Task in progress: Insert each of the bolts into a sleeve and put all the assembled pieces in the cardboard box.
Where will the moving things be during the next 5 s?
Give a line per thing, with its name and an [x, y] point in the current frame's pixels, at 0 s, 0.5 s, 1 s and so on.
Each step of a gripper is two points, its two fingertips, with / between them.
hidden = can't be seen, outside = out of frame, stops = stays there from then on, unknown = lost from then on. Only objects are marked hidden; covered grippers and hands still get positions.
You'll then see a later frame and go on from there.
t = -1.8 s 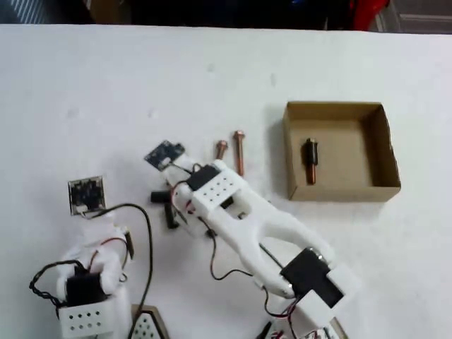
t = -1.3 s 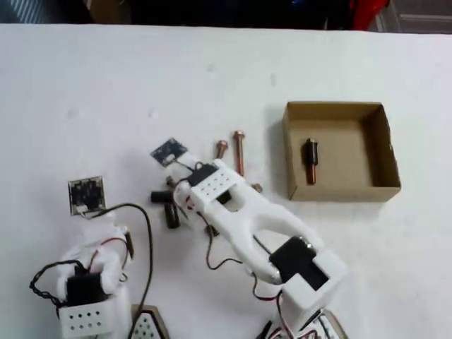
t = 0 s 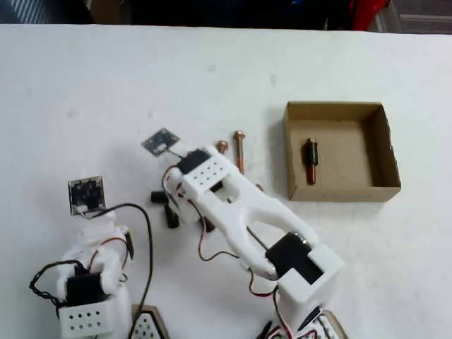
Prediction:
right gripper: [207, 230]/[216, 224] [219, 201]/[231, 195] [210, 205]/[225, 195] [210, 199]/[226, 188] [209, 195]/[224, 184] [206, 194]/[221, 184] [204, 193]/[217, 184] [206, 190]/[218, 182] [215, 186]/[227, 178] [224, 182]/[236, 174] [244, 181]/[257, 174]

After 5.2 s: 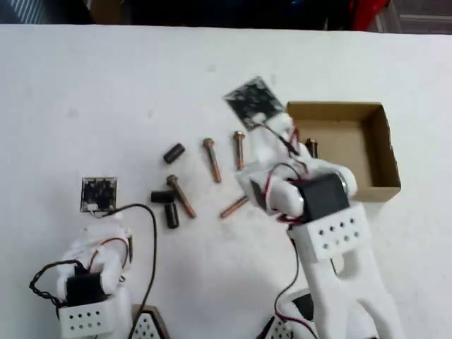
black sleeve: hidden [263, 177] [266, 181] [267, 184] [268, 187] [268, 172] [268, 164] [269, 161] [273, 162] [279, 165] [283, 167]
left gripper: [106, 239]/[120, 237] [106, 239]/[120, 237] [106, 239]/[120, 237] [103, 238]/[117, 237] [100, 237]/[114, 237] [101, 231]/[114, 231] [113, 218]/[126, 220] [128, 203]/[140, 205] [146, 186]/[160, 187] [169, 170]/[185, 169] [184, 159]/[203, 156]
right gripper: [259, 182]/[272, 176] [256, 172]/[270, 167] [261, 172]/[274, 169] [260, 176]/[275, 172] [260, 180]/[275, 175] [259, 164]/[275, 159] [259, 156]/[275, 150] [260, 152]/[277, 147] [264, 153]/[281, 148] [270, 155]/[287, 151] [274, 157]/[291, 153]

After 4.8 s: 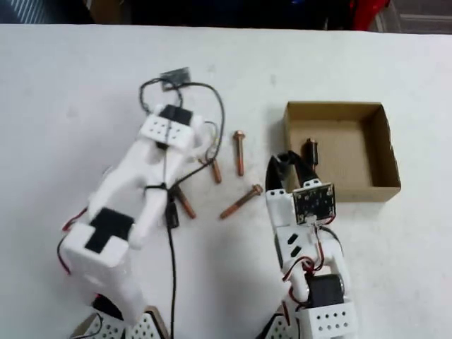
black sleeve: [283, 167] [283, 167] [283, 167] [283, 167] [283, 167] [283, 167] [283, 167] [283, 168] [272, 173] [264, 175] [239, 181]
copper bolt: [213, 160] [213, 160] [213, 160] [213, 160] [213, 160] [208, 162] [201, 165] [199, 174] [192, 171] [174, 181] hidden
left gripper: [182, 160]/[200, 158] [186, 157]/[207, 154] [189, 155]/[214, 149] [192, 153]/[221, 145] [193, 153]/[220, 146] [193, 153]/[213, 148] [194, 152]/[205, 151] [197, 160]/[208, 162] [192, 157]/[203, 160] [174, 167]/[186, 172] [145, 178]/[157, 180]
right gripper: [274, 157]/[291, 153] [274, 157]/[291, 153] [274, 157]/[291, 153] [274, 157]/[291, 153] [274, 157]/[291, 153] [274, 157]/[291, 153] [274, 157]/[291, 153] [273, 158]/[290, 154] [263, 163]/[279, 158] [254, 166]/[271, 160] [228, 174]/[244, 165]

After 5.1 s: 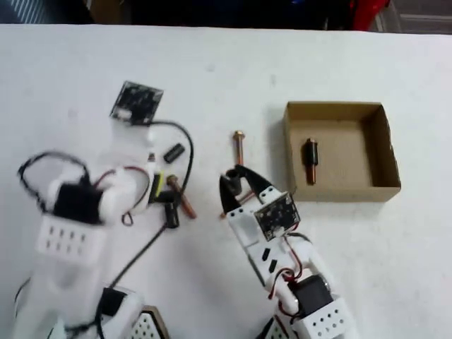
black sleeve: [234, 182] [231, 178] [229, 173] [227, 173] [225, 175] [222, 177] [220, 179] [221, 178] [225, 177] [232, 177] [255, 174]
copper bolt: hidden [157, 126] [177, 122] [195, 124] [204, 132] [212, 142] [215, 158] [220, 169] [224, 173] [231, 174] [254, 172]
left gripper: [138, 179]/[150, 182] [148, 142]/[162, 143] [170, 121]/[188, 123] [189, 123]/[207, 125] [198, 131]/[216, 132] [206, 142]/[223, 142] [208, 156]/[227, 159] [206, 157]/[238, 171] [185, 143]/[241, 170] [150, 123]/[194, 129] [129, 172]/[138, 172]
right gripper: [222, 176]/[237, 166] [220, 171]/[235, 162] [218, 167]/[233, 157] [216, 166]/[232, 156] [215, 168]/[230, 158] [213, 170]/[228, 161] [211, 172]/[226, 163] [212, 170]/[227, 160] [214, 169]/[229, 159] [220, 167]/[236, 157] [244, 165]/[261, 157]

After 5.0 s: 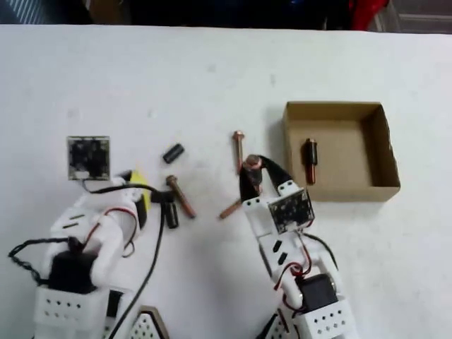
black sleeve: [255, 174] [288, 184] [318, 137] [338, 143] [331, 153] [318, 152] stops
copper bolt: [254, 172] [287, 179] [318, 134] [338, 147] [331, 159] [319, 160] stops
copper bolt with black sleeve: [311, 161] [311, 161] hidden [311, 161] [310, 161] [301, 164] stops
left gripper: [129, 172]/[138, 172] [134, 190]/[143, 189] [127, 191]/[133, 192] [126, 196]/[132, 197] [128, 199]/[134, 200] [129, 199]/[134, 200] [117, 201]/[123, 201] [104, 202]/[110, 202] [90, 204]/[96, 203] [76, 213]/[83, 211] [69, 215]/[75, 213]
right gripper: [244, 165]/[261, 157] [275, 174]/[295, 166] [307, 132]/[326, 129] [330, 143]/[346, 142] [323, 154]/[339, 153] [307, 156]/[329, 152] [282, 165]/[305, 158] [256, 175]/[277, 166] [230, 186]/[249, 174] [193, 218]/[209, 204] [185, 218]/[203, 205]

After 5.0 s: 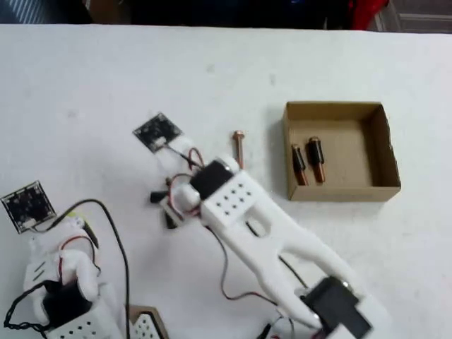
black sleeve: [172, 215] [172, 215] [172, 215] [172, 216] [173, 217] [174, 218] hidden hidden hidden [275, 179] [267, 180]
right gripper: [185, 218]/[203, 205] [175, 220]/[194, 210] [169, 221]/[189, 214] [168, 221]/[186, 215] [168, 221]/[184, 216] [167, 220]/[181, 217] [187, 206]/[200, 201] [211, 187]/[224, 180] [238, 180]/[252, 172] [266, 179]/[282, 171] [257, 177]/[274, 169]

